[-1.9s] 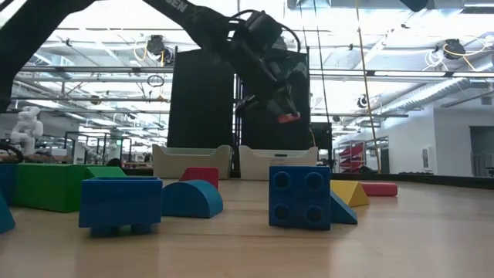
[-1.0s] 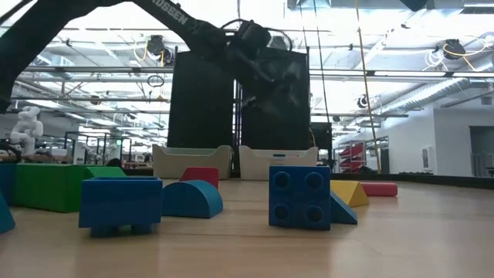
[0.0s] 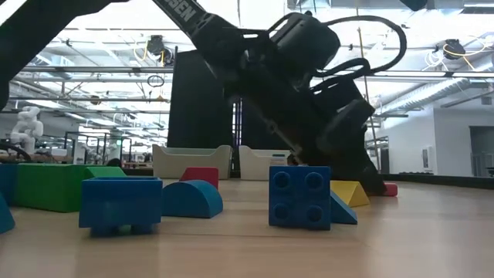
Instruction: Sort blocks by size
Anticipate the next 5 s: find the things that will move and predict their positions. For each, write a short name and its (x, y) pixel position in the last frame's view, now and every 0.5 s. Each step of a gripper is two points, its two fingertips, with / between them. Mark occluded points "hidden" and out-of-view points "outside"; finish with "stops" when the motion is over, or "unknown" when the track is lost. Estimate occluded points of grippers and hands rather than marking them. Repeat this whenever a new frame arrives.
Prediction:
red cylinder block: (377, 189) (370, 188) (311, 148) (276, 124) hidden hidden hidden hidden hidden hidden hidden
red block: hidden hidden hidden hidden hidden hidden hidden hidden (330, 124) (235, 112) hidden
robot's left gripper: (362, 183)/(384, 182) (355, 177)/(362, 175) (302, 97)/(307, 95) (276, 117)/(290, 110) (302, 109)/(307, 95) (333, 112)/(323, 105) (334, 162)/(323, 157) (330, 183)/(327, 183) (332, 115)/(338, 110) (230, 106)/(235, 106) (204, 134)/(214, 134)

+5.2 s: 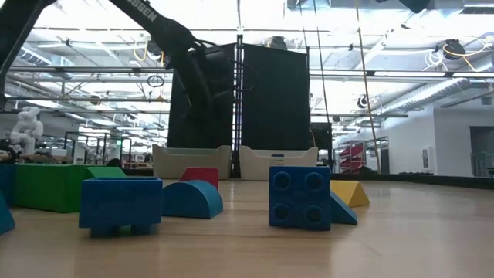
robot's left gripper: (212, 134)/(224, 130) (275, 113)/(278, 101) (275, 130)/(278, 124) (297, 165)/(298, 162) (297, 199)/(300, 199) (294, 106)/(299, 101) (221, 117)/(226, 117) (224, 133)/(238, 123) (289, 112)/(293, 97) (318, 131)/(352, 107) (325, 123)/(375, 102)

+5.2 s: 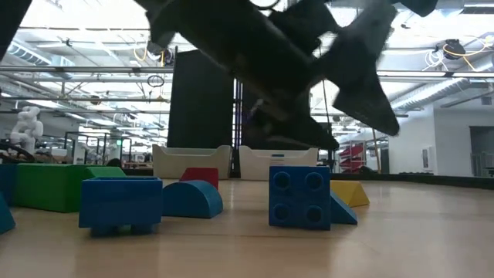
yellow triangular block: (347, 193) (347, 193) hidden (281, 148) (230, 129) (205, 130) hidden hidden hidden hidden hidden
blue studded brick: (299, 198) (299, 198) (299, 198) (299, 198) (299, 198) (299, 198) (299, 198) (299, 198) (299, 198) (299, 198) (299, 177)
robot's left gripper: (346, 131)/(404, 112) (311, 192)/(368, 194) (297, 210)/(325, 219) (287, 140)/(296, 141) (224, 105)/(231, 106) (197, 131)/(209, 131) (224, 99)/(218, 79) (246, 89)/(218, 55) (286, 48)/(289, 1) (342, 87)/(378, 44) (317, 186)/(340, 187)
robot's right gripper: (379, 5)/(379, 5) (374, 15)/(374, 15) (377, 15)/(377, 15) (377, 15)/(377, 15) (384, 24)/(384, 24) (385, 29)/(385, 29) (378, 29)/(378, 29) stops

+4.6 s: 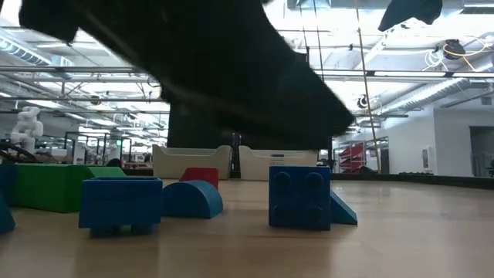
blue studded brick: (299, 198) (299, 172) (270, 123) (211, 88) (188, 111) hidden hidden hidden hidden hidden hidden
red triangular block: (198, 181) (187, 182) (181, 182) stops
green rectangular block: (56, 188) (56, 188) (56, 188) (56, 188) (56, 188) (56, 188) (56, 188) (56, 188) (56, 188) (94, 165) (165, 99)
robot's left gripper: (339, 119)/(378, 90) (317, 186)/(337, 188) (293, 110)/(299, 103) (206, 72)/(209, 71) (185, 119)/(189, 119) (178, 121)/(177, 107) (138, 86)/(115, 56) (107, 108)/(68, 76) (94, 170)/(48, 157) (112, 180)/(108, 179) (192, 75)/(194, 74)

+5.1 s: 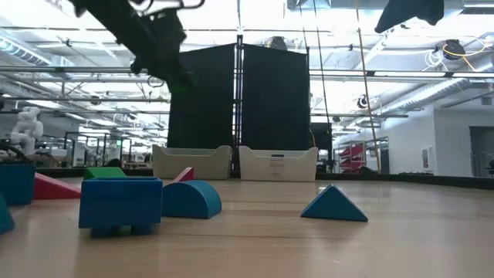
long red wedge block: (49, 187) (49, 187) (49, 187) (49, 187) (49, 187) (57, 181) (96, 153) (182, 112) (211, 122) hidden hidden
robot's left gripper: (186, 76)/(188, 76) (182, 110)/(187, 111) (167, 130)/(167, 118) (90, 128)/(89, 109) (52, 146)/(46, 131) (41, 193)/(27, 197) (64, 173)/(62, 172) (190, 98)/(196, 95) (205, 118)/(211, 116) (202, 131)/(218, 128) (206, 97)/(206, 78)

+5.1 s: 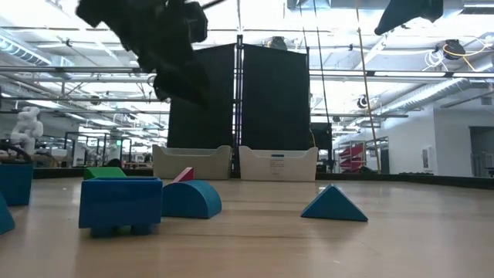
red triangular block: (181, 182) (181, 182) (182, 182) (188, 182) (192, 169) (184, 139) (180, 121) hidden hidden hidden hidden
blue studded brick: (120, 205) (120, 205) (120, 205) (120, 205) (120, 205) (120, 205) (120, 205) (120, 205) (120, 205) (125, 205) (142, 205)
robot's left gripper: (210, 94)/(213, 72) (195, 108)/(198, 83) (189, 146)/(197, 134) (184, 197)/(197, 197) (208, 153)/(216, 146) (194, 95)/(200, 93) (174, 126)/(184, 127) (194, 123)/(202, 105) (177, 79)/(158, 38) (158, 107)/(116, 54) (157, 193)/(130, 189)

